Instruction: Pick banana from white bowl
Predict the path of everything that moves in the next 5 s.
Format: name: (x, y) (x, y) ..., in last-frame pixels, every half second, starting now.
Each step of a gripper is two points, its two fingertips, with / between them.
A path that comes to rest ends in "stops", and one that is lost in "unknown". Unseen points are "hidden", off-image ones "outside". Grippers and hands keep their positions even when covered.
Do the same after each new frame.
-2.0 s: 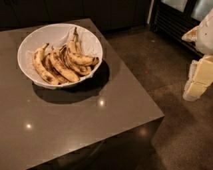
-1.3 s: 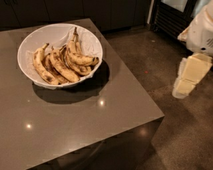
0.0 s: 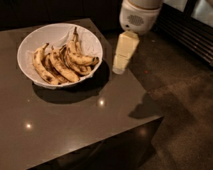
robot gripper: (118, 72)/(129, 28) (105, 69)/(116, 28) (93, 67)/(104, 28) (84, 64)/(94, 29) (81, 63)/(92, 29) (79, 62)/(89, 29) (77, 63)/(87, 34) (76, 65)/(85, 39) (76, 67)/(85, 46) (77, 68)/(85, 52) (79, 67)/(86, 55)

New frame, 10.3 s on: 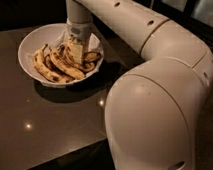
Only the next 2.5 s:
spotted ripe banana: (79, 53) (77, 50) (76, 47) (76, 45) (77, 43) (80, 43)
robot gripper: (79, 64)/(85, 53) (78, 61)/(83, 50) (77, 58)/(83, 48) (78, 56)/(83, 46) (80, 55)/(85, 44) (83, 56)/(89, 44)

